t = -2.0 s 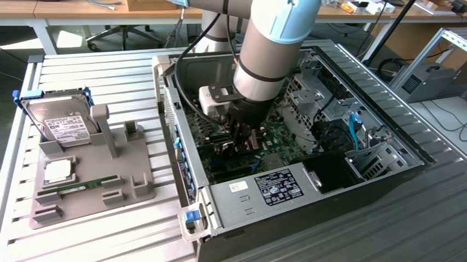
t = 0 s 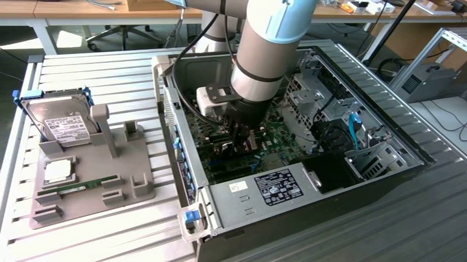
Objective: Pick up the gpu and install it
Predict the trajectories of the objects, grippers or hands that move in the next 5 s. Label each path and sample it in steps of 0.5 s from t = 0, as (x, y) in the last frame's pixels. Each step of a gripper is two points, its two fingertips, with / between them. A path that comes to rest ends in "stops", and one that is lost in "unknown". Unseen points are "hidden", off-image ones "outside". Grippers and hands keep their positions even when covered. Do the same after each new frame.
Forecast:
black robot gripper: (241, 152)/(239, 147) (241, 153)/(239, 146) (240, 153)/(238, 146) (240, 154)/(237, 145) (241, 152)/(238, 143) (242, 149)/(239, 140) (244, 143)/(241, 134) (244, 138)/(242, 129) (246, 131)/(243, 123) (247, 128)/(244, 119) (247, 127)/(244, 118)

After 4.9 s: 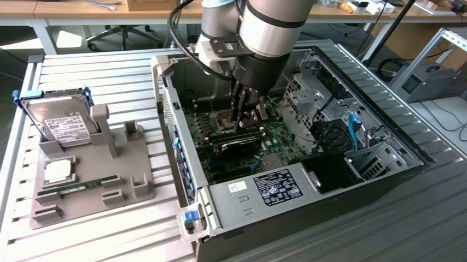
black robot gripper: (247, 127)/(244, 118) (247, 126)/(244, 118) (247, 126)/(244, 119) (246, 126)/(244, 121) (245, 126)/(244, 123) (244, 130)/(242, 127) (242, 134)/(241, 131) (241, 134)/(240, 132) (239, 136)/(238, 133) (236, 137)/(235, 134) (235, 138)/(234, 135)

